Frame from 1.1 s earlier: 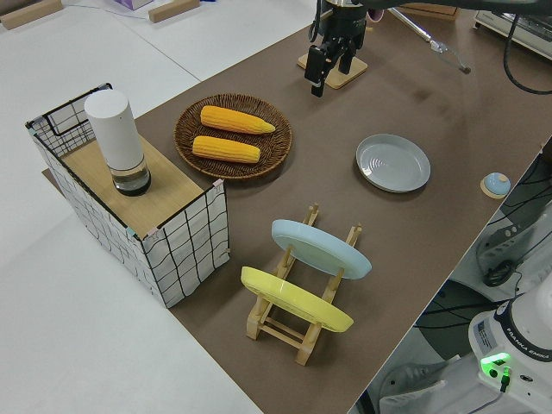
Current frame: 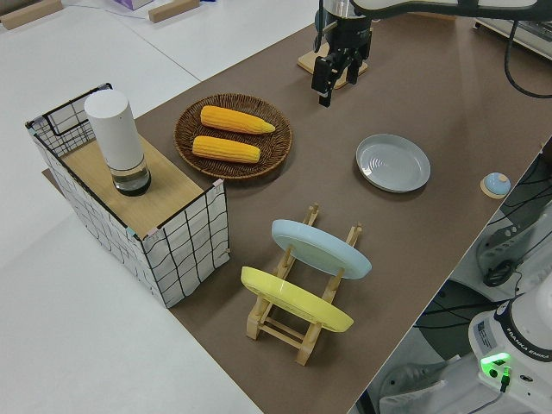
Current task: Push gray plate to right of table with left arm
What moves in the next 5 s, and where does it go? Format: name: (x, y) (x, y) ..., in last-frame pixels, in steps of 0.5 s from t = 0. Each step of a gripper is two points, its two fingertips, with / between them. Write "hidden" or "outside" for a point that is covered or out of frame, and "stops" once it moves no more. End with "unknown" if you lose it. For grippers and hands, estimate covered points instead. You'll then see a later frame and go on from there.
gray plate: (393, 163) (393, 163) (393, 163) (393, 163) (393, 163) (393, 163) (395, 161) (397, 158) (401, 155) (410, 145) (419, 136)
black robot gripper: (324, 105)/(352, 83) (341, 130)/(366, 108) (354, 159)/(378, 137) (361, 173)/(383, 151) (366, 180)/(386, 160) (371, 187)/(388, 169) (375, 185)/(388, 171) (378, 181)/(387, 172) (383, 176)/(387, 171) (394, 167)/(398, 162) (405, 157)/(409, 152)

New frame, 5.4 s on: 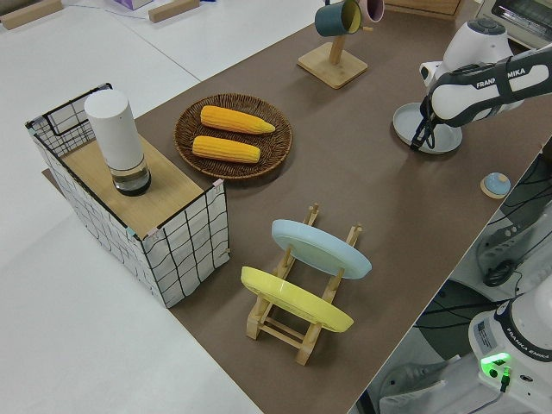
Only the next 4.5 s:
gray plate: (427, 129) (440, 118) (452, 107) (461, 99) (463, 97) stops
black robot gripper: (414, 149)/(418, 144) (429, 138)/(433, 133) (444, 127)/(448, 122) (452, 116)/(456, 111) (445, 106)/(452, 99) (439, 96)/(447, 87) (408, 80)/(422, 68) (366, 62)/(387, 45) (342, 67)/(367, 49) (322, 78)/(350, 59)

